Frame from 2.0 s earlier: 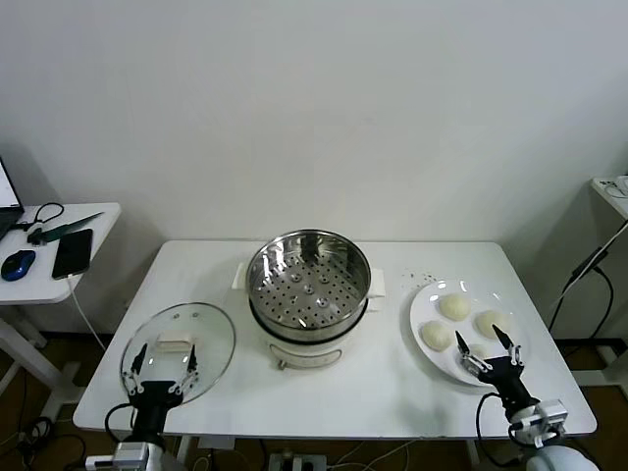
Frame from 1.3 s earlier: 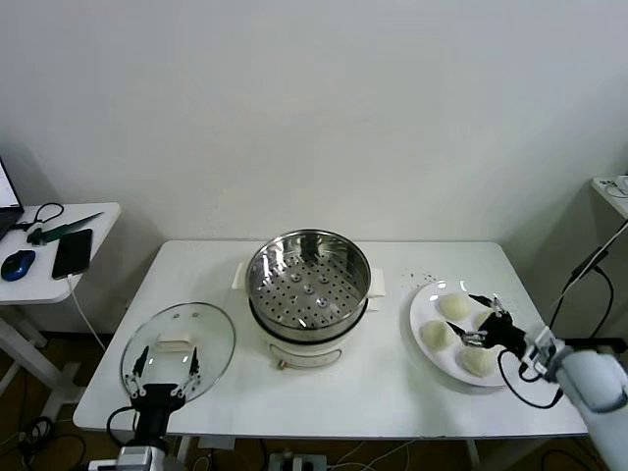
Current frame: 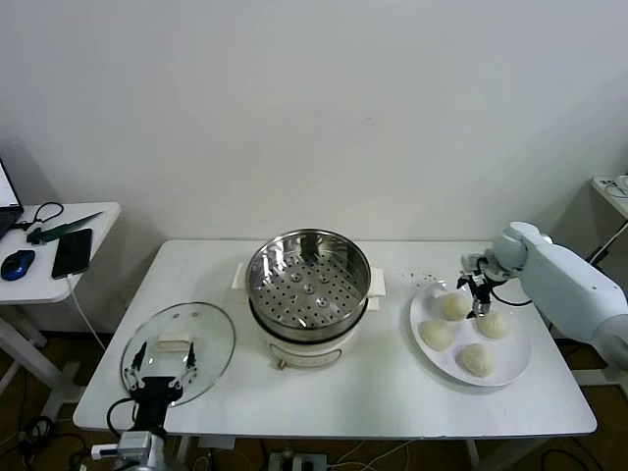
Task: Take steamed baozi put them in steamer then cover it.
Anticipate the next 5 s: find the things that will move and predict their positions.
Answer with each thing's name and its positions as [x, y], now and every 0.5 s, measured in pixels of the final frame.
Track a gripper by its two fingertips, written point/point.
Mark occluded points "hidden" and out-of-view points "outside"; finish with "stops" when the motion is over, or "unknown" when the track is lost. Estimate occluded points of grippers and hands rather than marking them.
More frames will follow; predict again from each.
white baozi: [454, 306] [452, 306] [450, 305] [443, 276] [379, 232] [330, 227] [312, 251] [311, 265] stops
robot's left gripper: [146, 343]/[191, 343] [145, 343]/[190, 343] [144, 344]/[189, 344] [144, 345]/[190, 345] [144, 346]/[190, 346] [143, 349]/[189, 350] [140, 355]/[185, 355] [140, 357]/[186, 356] [139, 356]/[185, 356] [144, 352]/[190, 352] [144, 354]/[191, 354]
robot's right gripper: [459, 290]/[468, 320] [454, 293]/[462, 321] [454, 293]/[462, 318] [430, 249]/[444, 272] [353, 205]/[378, 222] [304, 227]/[334, 230] [297, 256]/[326, 255] [294, 265]/[327, 263] [305, 242]/[341, 241] [370, 220]/[401, 242] [437, 277]/[453, 310]

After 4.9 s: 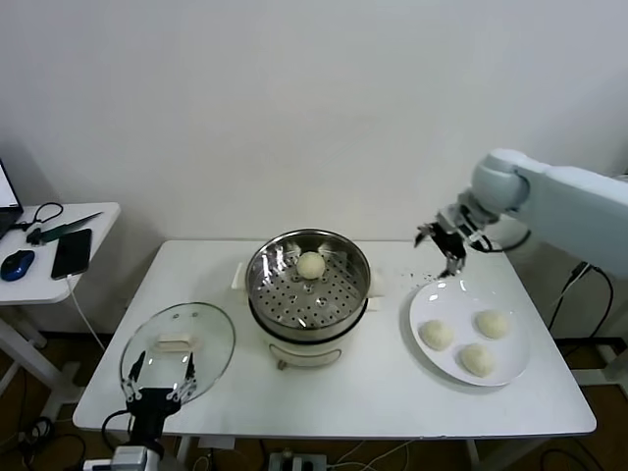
white baozi: [437, 335] [437, 335] [437, 335] [436, 334] [432, 322] [414, 270] [361, 236] [309, 248] [292, 269] [288, 282] [285, 292]
robot's left gripper: [144, 353]/[191, 353] [142, 356]/[188, 356] [141, 359]/[187, 359] [142, 360]/[188, 361] [143, 362]/[190, 362] [149, 359]/[195, 360] [164, 354]/[209, 358] [159, 356]/[204, 359] stops
robot's right gripper: [430, 265]/[448, 298] [445, 309]/[456, 342] [436, 317]/[444, 349] [435, 322]/[443, 353] [438, 317]/[444, 344] [418, 254]/[424, 281] [348, 215]/[352, 244] [302, 241]/[306, 270] [291, 273]/[295, 302] [288, 277]/[292, 309] [303, 260]/[309, 292]

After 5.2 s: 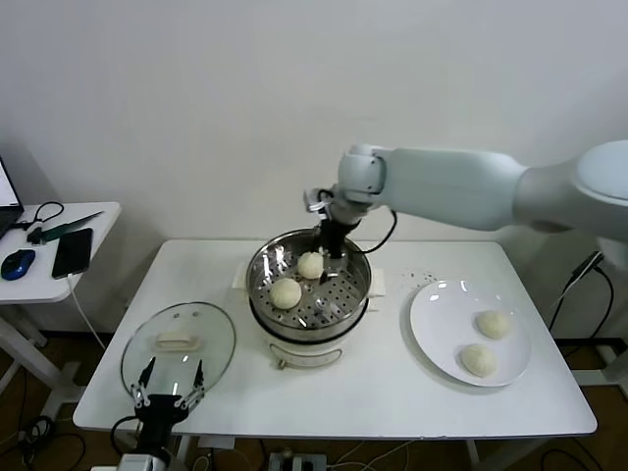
white baozi: [478, 359] [478, 359] [478, 359] [478, 359] [478, 359] [475, 353] [448, 298] [393, 259] [339, 277] [320, 300] [316, 308]
robot's left gripper: [155, 358]/[200, 360] [149, 355]/[195, 356] [146, 359]/[192, 359] [146, 365]/[192, 365] stops
robot's right gripper: [327, 248]/[335, 282] [412, 271]/[423, 306] [467, 321]/[480, 357] [477, 340]/[490, 375] [474, 343]/[487, 376] [474, 341]/[485, 369] [441, 283]/[463, 307] [373, 242]/[404, 255] [315, 277]/[347, 280] [301, 309]/[333, 309] [295, 303]/[334, 303]

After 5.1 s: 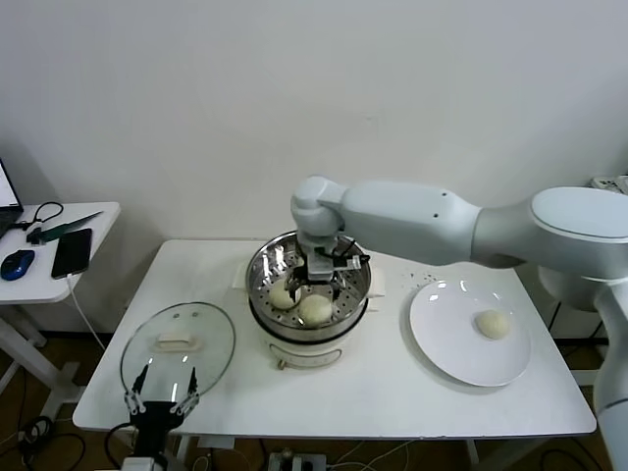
white baozi: [493, 324] [493, 324] [493, 324] [493, 324] [493, 324] [492, 324] [464, 293] [430, 255] [396, 240] [363, 260] [337, 277]
robot's left gripper: [147, 366]/[193, 367] [148, 364]/[194, 366] [146, 363]/[193, 365] [144, 365]/[191, 367] [144, 369]/[191, 371] [144, 372]/[190, 374] [145, 371]/[191, 373] [157, 368]/[203, 371] [168, 364]/[213, 369] [166, 355]/[211, 360] [166, 356]/[210, 361]
robot's right gripper: [296, 295]/[335, 296] [352, 238]/[382, 263] [447, 258]/[462, 291] [493, 297]/[504, 330] [498, 307]/[506, 339] [491, 311]/[499, 342] [492, 307]/[497, 332] [450, 248]/[453, 274] [377, 221]/[381, 248] [341, 245]/[346, 271] [340, 268]/[345, 294]

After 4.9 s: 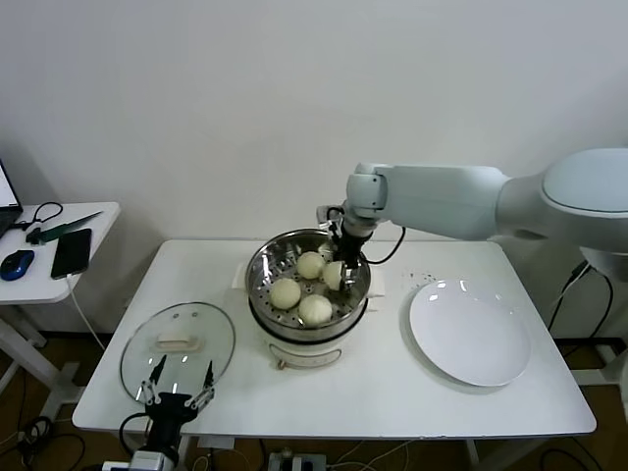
robot's left gripper: [166, 356]/[210, 361] [167, 356]/[211, 361] [166, 355]/[211, 360] [157, 348]/[203, 352] [152, 344]/[199, 348] [140, 332]/[188, 341] [158, 325]/[179, 351] [166, 326]/[172, 353] [169, 315]/[176, 339] [173, 305]/[180, 325] [177, 312]/[179, 320]
robot's right gripper: [339, 265]/[344, 291] [341, 268]/[348, 299] [338, 256]/[345, 287] [332, 217]/[331, 252] [357, 197]/[339, 228] [402, 209]/[374, 233] [445, 244]/[413, 259] [473, 267]/[439, 278] [470, 278]/[437, 289] [462, 284]/[429, 296] [458, 288]/[426, 302]

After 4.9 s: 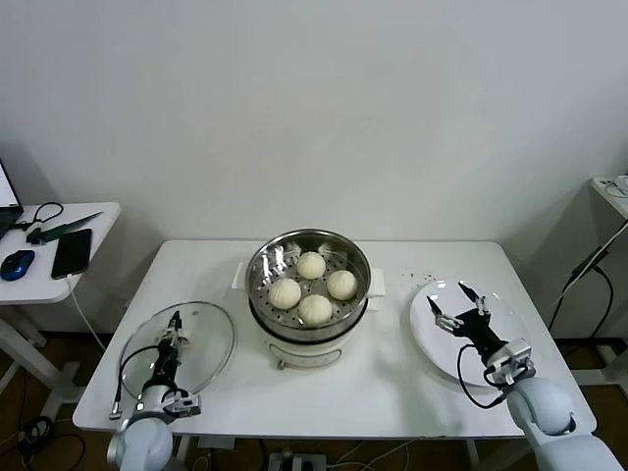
glass lid with white handle: [177, 352] [164, 339] [140, 315] [198, 286] [268, 271] [297, 274] [309, 277] stops
robot's left gripper: [176, 310]/[180, 321] [169, 306]/[170, 308] [141, 276]/[142, 278] [196, 243]/[197, 246] [265, 230]/[266, 232] [308, 228]/[308, 231] [314, 233]/[314, 236] [317, 238]/[317, 241] stops

